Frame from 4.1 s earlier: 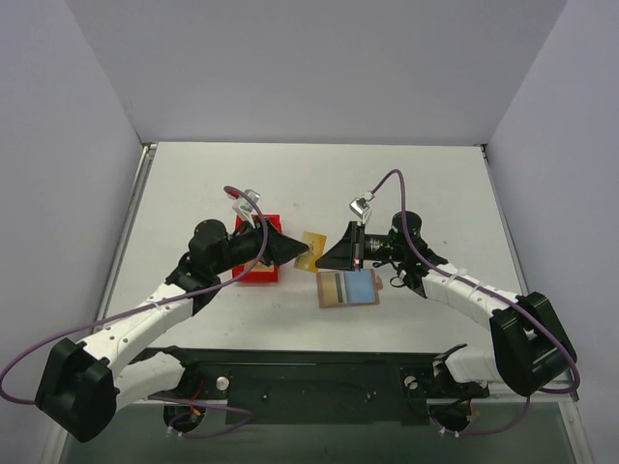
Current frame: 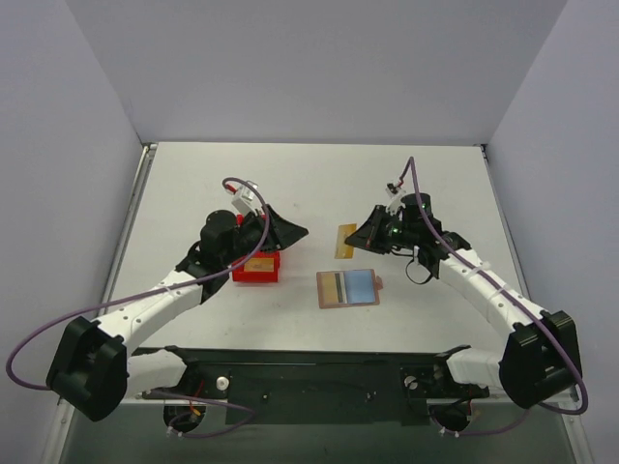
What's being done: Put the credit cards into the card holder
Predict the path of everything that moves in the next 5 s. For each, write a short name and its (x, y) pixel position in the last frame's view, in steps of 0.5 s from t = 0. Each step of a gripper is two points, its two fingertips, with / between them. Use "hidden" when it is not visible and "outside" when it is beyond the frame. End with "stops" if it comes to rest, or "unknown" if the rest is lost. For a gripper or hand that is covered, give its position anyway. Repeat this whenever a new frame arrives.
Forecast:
gold credit card: (345, 241) (367, 250) (385, 259) (376, 266) (375, 269) (375, 270) hidden hidden hidden hidden hidden
robot's left gripper: (296, 232)/(306, 230) (294, 249)/(306, 247) (299, 251)/(309, 249) (324, 257)/(330, 257) (335, 272)/(335, 272) (332, 267)/(332, 267) (330, 260)/(331, 260) (328, 264)/(328, 264) (333, 270)/(333, 270) (341, 276)/(341, 276) (344, 282)/(344, 282)
robot's right gripper: (346, 240)/(347, 241) (380, 260)/(382, 260) (386, 258)/(389, 259) (372, 265)/(375, 266) (373, 268)/(376, 269) (374, 268)/(377, 269) (374, 268)/(377, 269) (374, 268)/(377, 269) (372, 264)/(374, 265) (374, 268)/(377, 269) (375, 270)/(378, 271)

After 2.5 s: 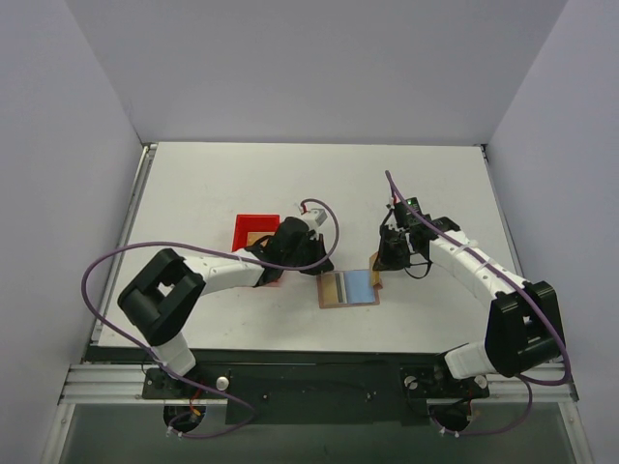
robot's left gripper: (332, 267)/(332, 267) (329, 260)/(330, 260) (329, 265)/(329, 265) (333, 270)/(333, 270) (341, 277)/(341, 277) (344, 283)/(344, 283) stops
robot's right gripper: (374, 268)/(377, 269) (374, 268)/(377, 269) (374, 268)/(377, 269) (372, 264)/(374, 265) (375, 269)/(377, 270) (375, 271)/(378, 271) (372, 278)/(375, 278) (371, 281)/(374, 281) (369, 280)/(372, 280) (376, 280)/(378, 280) (370, 278)/(373, 278)

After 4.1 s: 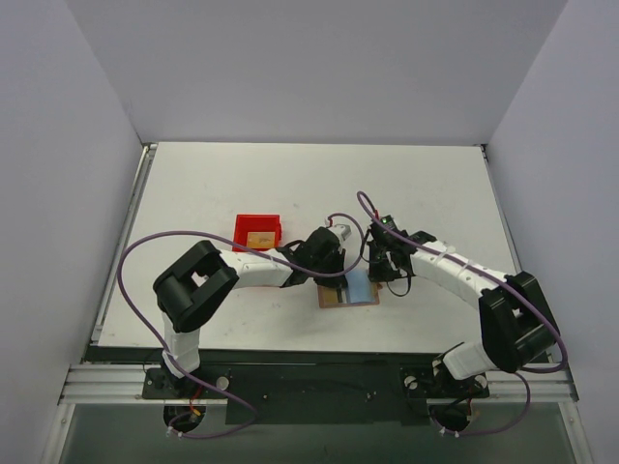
robot's left gripper: (345, 284)/(345, 284) (345, 284)/(345, 284) (345, 285)/(345, 285) (345, 285)/(345, 285) (337, 271)/(337, 271) (319, 285)/(319, 285) (319, 286)/(319, 286) (316, 284)/(316, 284) (339, 267)/(339, 267) (348, 277)/(348, 277) (345, 283)/(345, 283)
robot's right gripper: (371, 280)/(374, 280) (376, 279)/(378, 279) (368, 277)/(371, 277) (365, 281)/(368, 281) (365, 280)/(367, 280) (363, 280)/(366, 280) (358, 279)/(361, 279) stops

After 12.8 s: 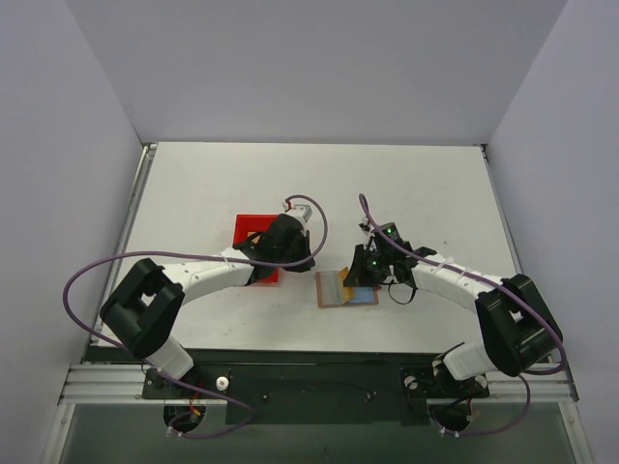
gold credit card: (347, 285) (351, 283) (354, 282) (356, 281) (358, 280) (359, 279) (359, 279) (358, 279) (354, 279) (351, 282) (349, 283)
robot's left gripper: (313, 263)/(313, 263) (319, 265)/(319, 265) (319, 265)/(319, 265) (320, 265)/(320, 265) (320, 265)/(320, 265) (320, 265)/(320, 265) (320, 265)/(320, 265) (321, 275)/(321, 275) (316, 282)/(316, 282) stops
robot's right gripper: (343, 284)/(346, 284) (347, 284)/(349, 284) (352, 281)/(354, 281) (354, 279)/(357, 279) (356, 279)/(359, 279) (356, 279)/(358, 279) (357, 278)/(360, 278) (355, 279)/(358, 279) (353, 276)/(355, 276) (348, 280)/(351, 280) (346, 282)/(348, 282)

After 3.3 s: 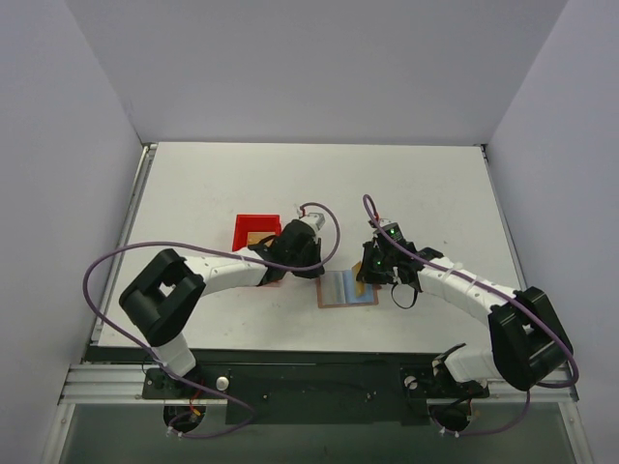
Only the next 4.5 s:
gold credit card: (359, 279) (356, 279) (352, 281) (350, 283) (348, 284) (347, 285) (346, 285) (342, 288) stops
robot's left gripper: (323, 271)/(323, 271) (316, 282)/(316, 282) stops
robot's right gripper: (357, 278)/(359, 278) (354, 279)/(356, 279) (350, 279)/(352, 279) (347, 282)/(349, 282) (343, 281)/(345, 282) (342, 284)/(344, 284) (341, 285)/(343, 285) (338, 287)/(340, 288) (335, 290)/(337, 291) (331, 292)/(336, 294)

